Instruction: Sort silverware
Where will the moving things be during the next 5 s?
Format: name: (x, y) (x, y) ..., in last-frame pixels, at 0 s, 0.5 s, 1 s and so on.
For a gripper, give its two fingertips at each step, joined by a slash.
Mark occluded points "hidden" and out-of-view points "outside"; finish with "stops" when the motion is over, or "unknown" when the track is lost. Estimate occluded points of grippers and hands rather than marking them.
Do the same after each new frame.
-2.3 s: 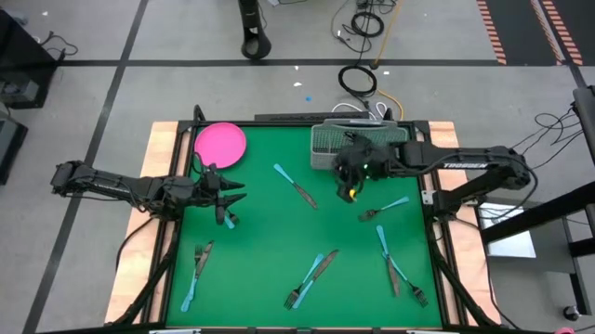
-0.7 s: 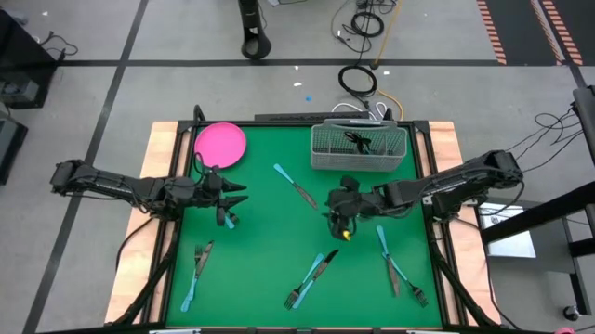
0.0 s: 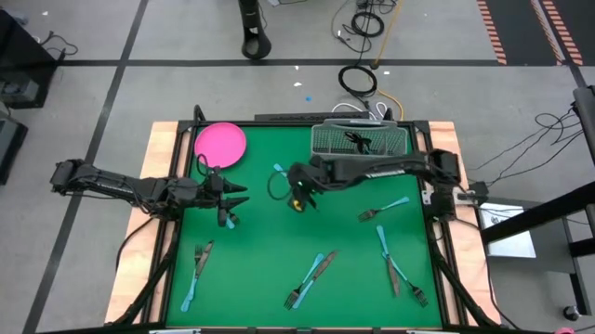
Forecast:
robot's right gripper: (293, 189)/(297, 182) (313, 213)/(317, 206) (354, 243)/(360, 236) (379, 248)/(385, 242) (382, 248)/(389, 243) (380, 251)/(387, 247) (383, 252)/(388, 247) (386, 249)/(388, 242) (391, 242)/(383, 239) (388, 237)/(380, 239) (387, 246)/(380, 248)

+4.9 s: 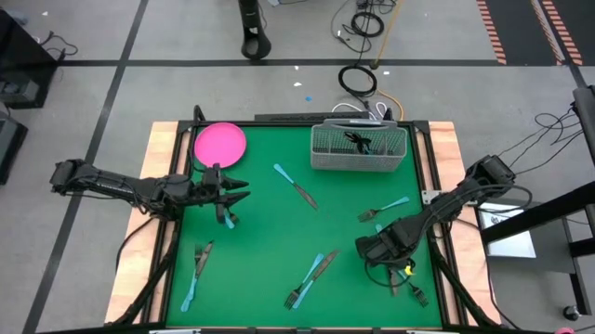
blue-handled knife: (386, 260) (386, 260) (385, 260) (372, 246) (355, 227) (353, 189) (377, 132) (385, 117) (389, 120) (389, 126) (393, 136)
robot's right gripper: (385, 242)/(378, 244) (387, 246)/(380, 247) (386, 247)/(379, 248) (382, 247)/(381, 247) (360, 250)/(360, 250) (343, 185)/(343, 185) (374, 122)/(374, 122) (385, 124)/(385, 124) (390, 130)/(390, 130) (388, 138)/(388, 137) (386, 140)/(390, 138)

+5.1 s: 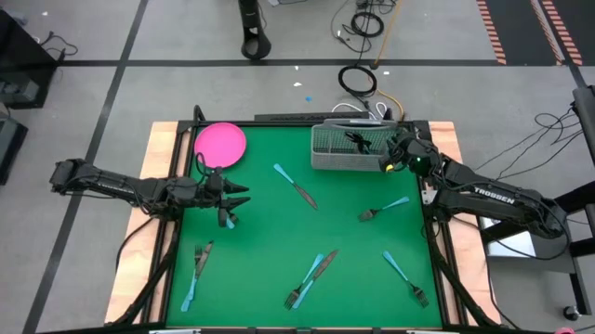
robot's left gripper: (249, 190)/(250, 198) (249, 190)/(250, 198) (249, 190)/(250, 198) (249, 190)/(250, 198) (249, 190)/(250, 198) (249, 190)/(250, 198) (249, 191)/(250, 199) (249, 202)/(249, 211) stops
robot's right gripper: (386, 140)/(390, 138) (380, 143)/(383, 140) (375, 133)/(378, 130) (358, 149)/(359, 144) (334, 197)/(333, 191) (319, 230)/(317, 224) (314, 262)/(311, 257) (293, 232)/(293, 227) (278, 189)/(281, 185) (287, 186)/(290, 183) (288, 181)/(291, 178)

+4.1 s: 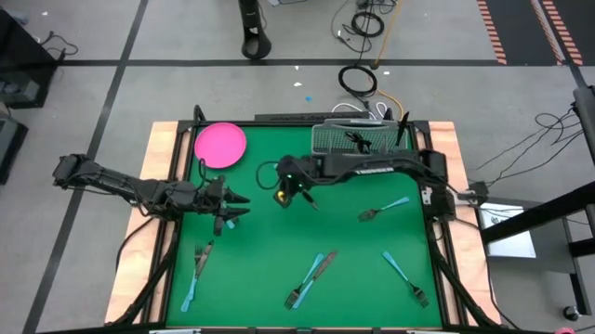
robot's right gripper: (280, 186)/(283, 182) (288, 186)/(291, 183) (290, 181)/(293, 178) (290, 183)/(293, 178) (290, 186)/(294, 181) (294, 187)/(295, 187) (293, 183)/(293, 183) (286, 179)/(286, 179) (287, 187)/(290, 181) (288, 189)/(292, 183) (293, 191)/(296, 188)

